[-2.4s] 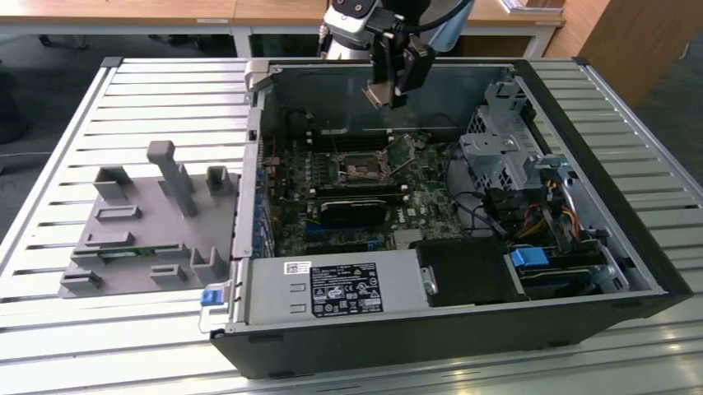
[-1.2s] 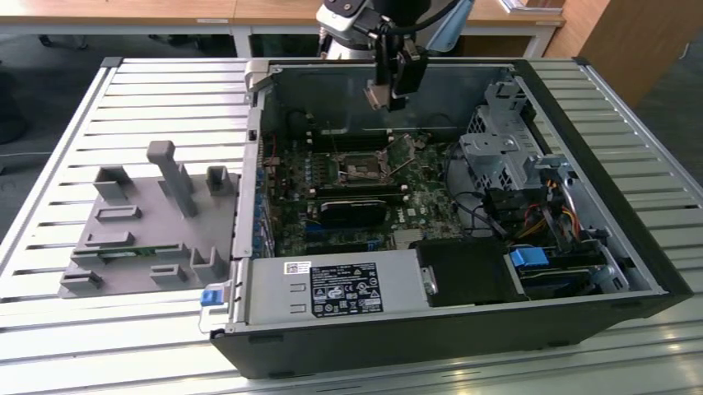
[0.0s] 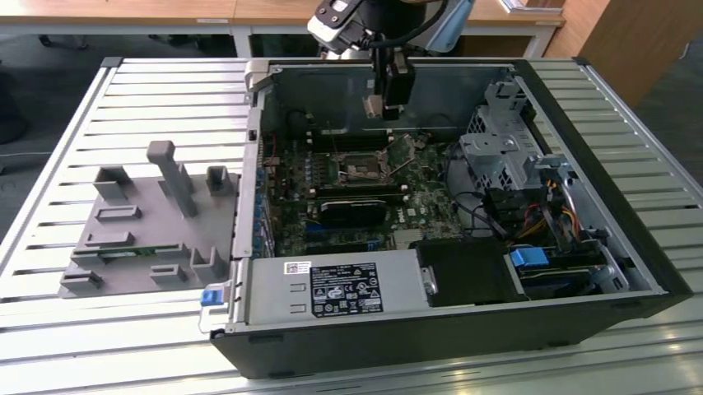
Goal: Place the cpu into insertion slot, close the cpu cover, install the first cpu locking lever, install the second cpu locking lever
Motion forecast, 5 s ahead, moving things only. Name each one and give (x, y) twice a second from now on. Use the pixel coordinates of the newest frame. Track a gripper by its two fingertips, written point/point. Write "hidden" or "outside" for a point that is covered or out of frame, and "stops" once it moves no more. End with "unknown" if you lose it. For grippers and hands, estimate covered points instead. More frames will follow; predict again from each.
silver CPU chip: (380, 105) (377, 109) (375, 111) (375, 113) (374, 114) (374, 116) (373, 118) (373, 119) (373, 121) (371, 125) (371, 128)
gripper: (388, 124)/(382, 102) (385, 127)/(379, 106) (384, 129)/(377, 108) (383, 132)/(377, 111) (382, 133)/(376, 112) (382, 135)/(376, 113) (381, 136)/(375, 115) (381, 138)/(375, 116) (380, 140)/(375, 118) (379, 143)/(374, 122) (378, 146)/(373, 125)

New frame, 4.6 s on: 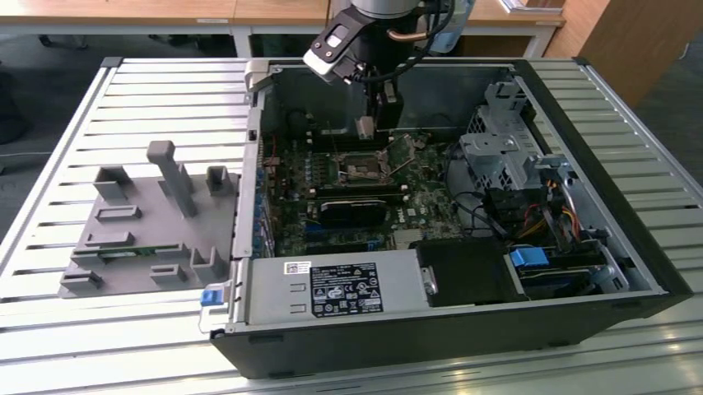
silver CPU chip: (371, 126) (371, 129) (371, 131) (371, 131) (370, 132) (369, 133) (368, 133) (367, 135) (366, 136) stops
gripper: (379, 144)/(373, 123) (378, 146)/(373, 125) (378, 148)/(372, 127) (377, 149)/(372, 128) (377, 150)/(371, 129) (376, 151)/(370, 130) (374, 151)/(369, 130) (373, 152)/(368, 131) (372, 152)/(367, 132) stops

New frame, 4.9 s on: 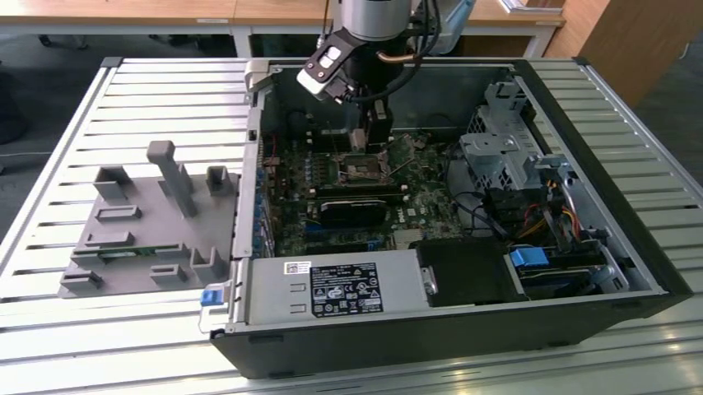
silver CPU chip: (365, 139) (364, 142) (363, 144) (362, 147) (362, 150) (361, 153) (361, 156) (361, 158) stops
gripper: (371, 157)/(366, 136) (369, 159)/(364, 138) (368, 160)/(363, 140) (367, 162)/(362, 142) (367, 165)/(362, 145) (366, 169)/(362, 149) (365, 171)/(361, 151) (365, 174)/(361, 154) stops

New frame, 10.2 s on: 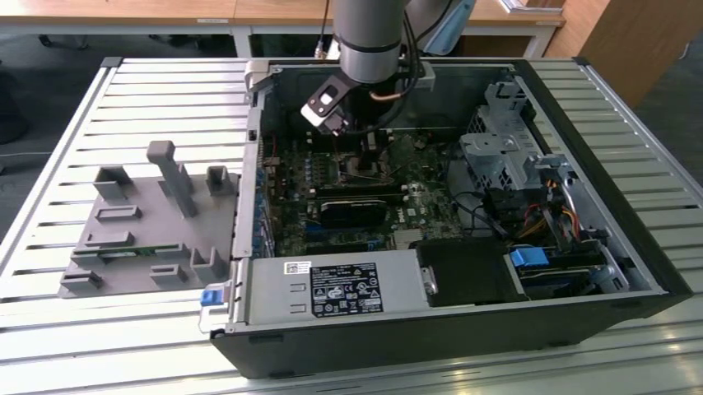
gripper: (364, 175)/(361, 159) (363, 169)/(362, 163) (363, 166)/(363, 165) (363, 165)/(363, 165) (363, 164)/(363, 164) (363, 163)/(363, 162) (363, 162)/(363, 161) (364, 160)/(364, 160) (364, 158)/(364, 158) (364, 154)/(364, 154) (365, 150)/(365, 149)

